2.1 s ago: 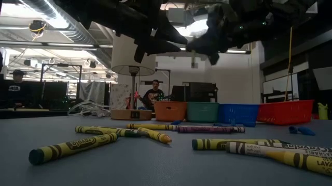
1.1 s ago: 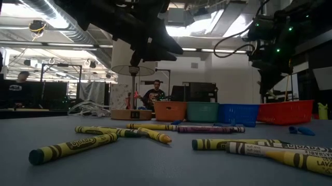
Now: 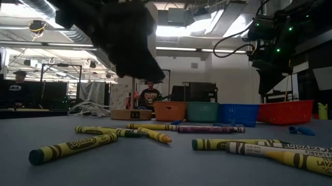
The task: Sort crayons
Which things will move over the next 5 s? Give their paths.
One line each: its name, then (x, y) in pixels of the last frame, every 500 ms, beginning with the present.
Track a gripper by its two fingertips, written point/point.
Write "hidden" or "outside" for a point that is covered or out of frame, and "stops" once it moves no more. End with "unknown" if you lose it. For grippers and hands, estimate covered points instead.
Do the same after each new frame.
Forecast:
yellow crayon: (153, 127) (153, 127) (152, 125) (152, 122) (184, 72) (224, 47) (245, 55) (232, 73) (225, 78) hidden hidden
robot's left gripper: (161, 82)/(164, 77) (152, 127)/(152, 127) (151, 134)/(151, 134) (151, 130)/(151, 130) (188, 78)/(188, 77) (221, 43)/(222, 42) (246, 53)/(247, 52) (233, 68)/(233, 68) (224, 78)/(226, 77) (221, 87)/(226, 84) (248, 75)/(252, 71)
robot's right gripper: (259, 95)/(263, 95) (259, 95)/(263, 94) (259, 95)/(263, 94) (259, 95)/(262, 95) (252, 90)/(254, 93) (242, 84)/(244, 87) (236, 72)/(238, 73) (231, 50)/(234, 50) (231, 50)/(234, 50) (231, 50)/(233, 50) (230, 36)/(229, 41)

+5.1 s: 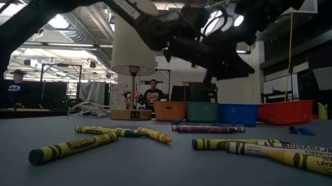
green crayon: (74, 147) (74, 147) (70, 147) (70, 147) stops
white-wrapped crayon: (300, 148) (300, 148) (300, 148) (300, 148) (300, 148) (300, 148) (300, 148) (298, 148) (295, 142) (266, 100) (236, 58)
robot's left gripper: (250, 74)/(253, 71) (227, 82)/(229, 78) (163, 77)/(161, 76) (145, 74)/(143, 73) (152, 71)/(150, 69) (157, 76)/(156, 75) (158, 76)/(157, 76) stops
robot's right gripper: (233, 36)/(231, 42) (245, 27)/(242, 35) (261, 21)/(258, 31) (324, 54)/(310, 67) outside outside outside outside outside outside (265, 60)/(264, 60)

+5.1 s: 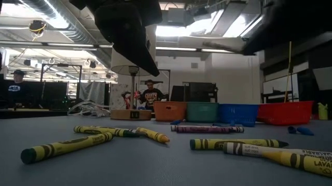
green crayon: (67, 147) (67, 147) (67, 147) (67, 147) (67, 147) (67, 147) (67, 147) (67, 147) (67, 147) (67, 147) (55, 146)
robot's left gripper: (159, 75)/(158, 74) (159, 75)/(158, 74) (159, 75)/(158, 74) (139, 76)/(138, 72) (110, 62)/(112, 52) (114, 75)/(116, 60) (98, 110)/(104, 102) (102, 126)/(108, 119) (104, 86)/(111, 74) (86, 109)/(87, 109) (95, 114)/(103, 110)
robot's right gripper: (244, 53)/(244, 53) (218, 71)/(219, 71) (204, 78)/(205, 79) (202, 79)/(204, 79) (200, 78)/(205, 80) stops

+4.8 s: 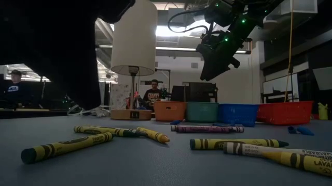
green crayon: (67, 147) (37, 145) (6, 132) hidden hidden hidden hidden hidden hidden hidden hidden
robot's left gripper: (92, 110)/(93, 109) (94, 152)/(109, 151) (62, 140)/(76, 137) outside outside outside outside outside outside outside outside
robot's right gripper: (201, 79)/(206, 80) (201, 79)/(206, 80) (201, 79)/(206, 80) (201, 79)/(206, 80) (201, 79)/(205, 79) (201, 79)/(205, 79) (201, 79)/(205, 79) (201, 79)/(205, 79) (201, 79)/(205, 79) (203, 80)/(207, 80) (228, 66)/(230, 66)

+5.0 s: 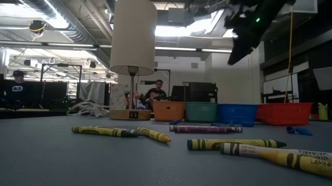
green crayon: hidden (92, 40) (185, 28) (204, 22) (208, 15) (208, 15) (208, 15) (208, 39) hidden hidden hidden
robot's left gripper: outside (94, 56)/(94, 55) (186, 34)/(187, 34) (206, 27)/(207, 27) (209, 22)/(209, 21) (209, 22)/(209, 21) (209, 22)/(210, 21) (205, 28)/(211, 20) (204, 31)/(210, 24) (203, 37)/(208, 31) (202, 37)/(208, 31)
robot's right gripper: (228, 66)/(230, 66) (237, 28)/(232, 35) (228, 35)/(223, 44) (217, 13)/(212, 23) (212, 10)/(206, 20) (202, 4)/(198, 12) (200, 8)/(199, 11) (196, 32)/(196, 34) (230, 77)/(231, 78) (255, 93)/(257, 94) (246, 86)/(248, 87)

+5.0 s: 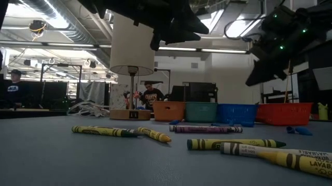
robot's right gripper: (246, 86)/(248, 87) (231, 80)/(234, 83) (231, 91)/(233, 92) (241, 107)/(241, 107) (242, 107)/(241, 108) (241, 107)/(240, 108) (245, 115)/(243, 115) stops

